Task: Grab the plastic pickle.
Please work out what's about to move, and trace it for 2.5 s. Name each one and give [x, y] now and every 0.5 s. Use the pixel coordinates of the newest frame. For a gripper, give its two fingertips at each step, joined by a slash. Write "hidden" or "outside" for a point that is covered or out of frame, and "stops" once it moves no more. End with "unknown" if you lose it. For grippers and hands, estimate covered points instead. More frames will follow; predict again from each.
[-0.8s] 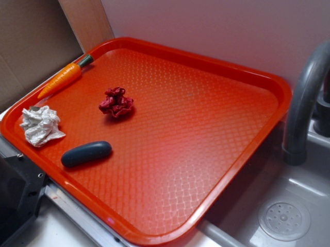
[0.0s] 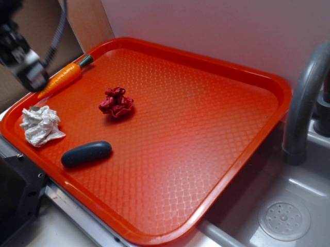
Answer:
dark green plastic pickle: [87, 154] [87, 154] [87, 154] [85, 156] [82, 160] [81, 72]
robot's right gripper: [22, 56]/[43, 75] [68, 112]/[85, 131] [69, 113]/[86, 132] [88, 146]/[104, 168] [96, 148]/[108, 164] [95, 67]/[114, 74]

